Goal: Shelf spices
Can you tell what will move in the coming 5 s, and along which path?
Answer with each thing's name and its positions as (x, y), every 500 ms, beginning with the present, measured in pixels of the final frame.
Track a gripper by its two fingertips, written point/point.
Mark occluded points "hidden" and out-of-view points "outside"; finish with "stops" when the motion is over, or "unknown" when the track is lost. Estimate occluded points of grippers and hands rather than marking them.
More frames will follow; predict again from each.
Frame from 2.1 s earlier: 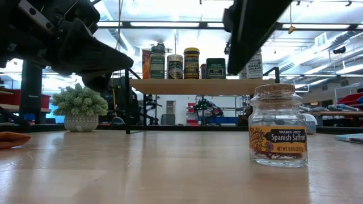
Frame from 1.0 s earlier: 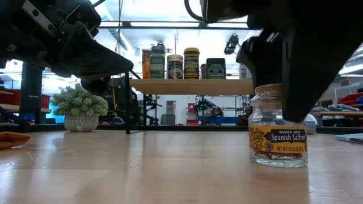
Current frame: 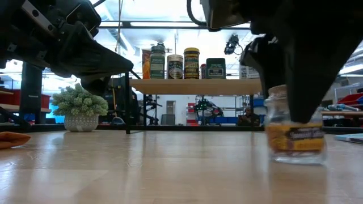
glass saffron jar with cork lid: (294, 125) (267, 102) (240, 79) (212, 56) (214, 51) (216, 47) (217, 51) (240, 44) (227, 55) (222, 62) (222, 68)
robot's left gripper: (130, 63)/(130, 63) (130, 63)/(130, 63) (130, 63)/(130, 63) (130, 63)/(130, 63) (129, 63)/(129, 63) (120, 69)/(120, 69) (120, 68)/(119, 68) (120, 65)/(120, 65) (124, 60)/(124, 60) stops
robot's right gripper: (294, 120)/(273, 122) (260, 71)/(250, 75) (210, 39)/(209, 42) (208, 53)/(210, 55) (210, 58)/(213, 60) (211, 51)/(214, 54) (216, 45)/(218, 49) (248, 49)/(248, 54) (218, 43)/(221, 47) (215, 63)/(218, 67) (220, 70)/(222, 74)

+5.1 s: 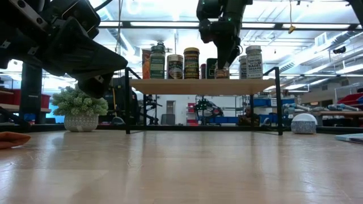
robot's left gripper: (124, 60)/(124, 60) (124, 60)/(124, 60) (127, 61)/(126, 61) (151, 68)/(151, 68) (116, 54)/(116, 54) (100, 55)/(100, 55) (87, 50)/(87, 49) (89, 51)/(89, 51) (90, 38)/(89, 38) stops
robot's right gripper: (219, 69)/(222, 74) (217, 57)/(220, 62) (225, 24)/(227, 34) (222, 38)/(218, 52) (226, 67)/(226, 76) (227, 84)/(229, 90) (228, 90)/(229, 97) (224, 87)/(225, 94) (261, 87)/(255, 98) (288, 73)/(277, 85) (295, 57)/(284, 69)

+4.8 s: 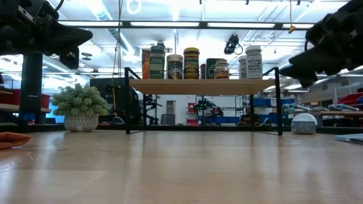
robot's right gripper: (288, 60)/(278, 71) (296, 49)/(285, 59) (295, 64)/(284, 72) (298, 79)/(285, 84) (300, 113)/(287, 114) (295, 108)/(282, 110) stops

